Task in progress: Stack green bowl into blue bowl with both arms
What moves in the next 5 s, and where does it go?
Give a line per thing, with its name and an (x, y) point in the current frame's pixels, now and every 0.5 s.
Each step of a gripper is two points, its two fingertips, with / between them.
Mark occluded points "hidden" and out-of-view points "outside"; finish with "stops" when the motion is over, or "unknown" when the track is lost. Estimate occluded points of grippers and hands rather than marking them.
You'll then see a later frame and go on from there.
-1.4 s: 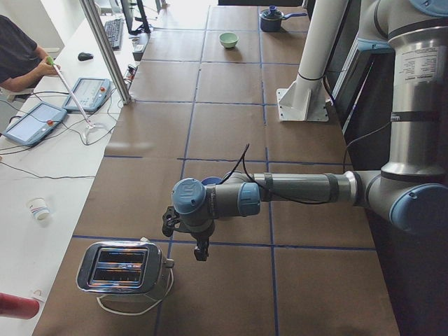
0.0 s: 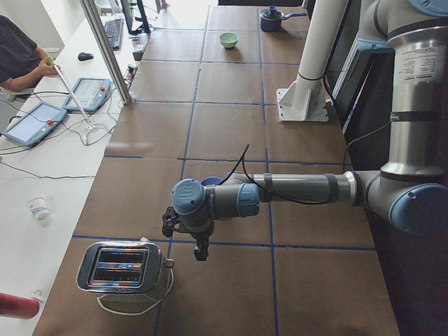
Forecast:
blue bowl: (212, 187) hidden hidden hidden hidden hidden (203, 137) (208, 123) (213, 108) (216, 98) (217, 98)
robot's left gripper: (206, 254)/(210, 228) (205, 227)/(206, 205) (211, 222)/(210, 201) (214, 220)/(214, 200) (215, 210)/(215, 206) (216, 191)/(216, 190) (208, 141)/(207, 140) (214, 107)/(214, 106) (220, 101)/(220, 100) (221, 105)/(220, 100) (218, 103)/(215, 90)

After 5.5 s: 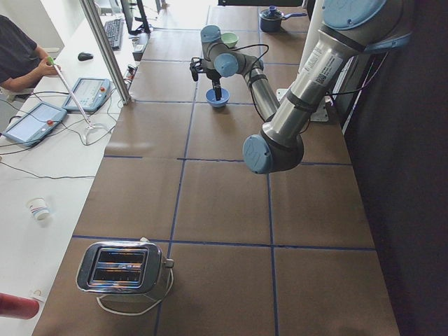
green bowl: (228, 40) hidden hidden hidden (226, 39) (218, 35) (209, 31) (210, 45) (212, 62) (214, 78) (215, 84)
robot's left gripper: (219, 101)/(215, 87) (221, 107)/(219, 93) (224, 117)/(224, 103) (224, 120)/(224, 106) (224, 122)/(223, 108) (221, 132)/(222, 118) (208, 160)/(213, 144) (191, 181)/(199, 163) (191, 198)/(198, 179) (185, 215)/(192, 194) (183, 220)/(190, 198)
robot's right gripper: (224, 8)/(225, 4) (227, 22)/(229, 18) (230, 35)/(231, 30) (231, 39)/(232, 35) (231, 38)/(231, 38) (225, 32)/(225, 32) (213, 30)/(213, 30) (210, 46)/(210, 46) (219, 65)/(219, 65) (216, 76)/(216, 76) (217, 81)/(217, 81)

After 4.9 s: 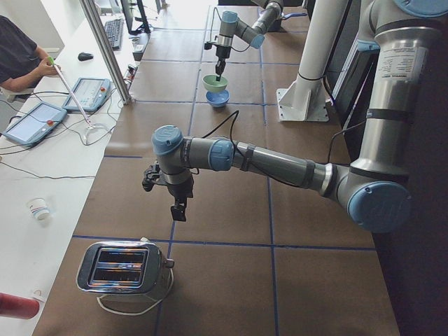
green bowl: (215, 83) (216, 88) (217, 94) stops
robot's left gripper: (184, 220)/(190, 198) (183, 219)/(189, 198) (182, 219)/(189, 197) (182, 219)/(189, 198) (180, 230)/(189, 207) (189, 243)/(194, 218) (195, 251)/(200, 225) stops
robot's right gripper: (217, 81)/(217, 81) (217, 82)/(218, 82) (215, 81)/(219, 79) (210, 73)/(216, 69) (210, 49)/(211, 42) (216, 22)/(214, 17) (220, 13)/(221, 8) (226, 8)/(226, 3) stops

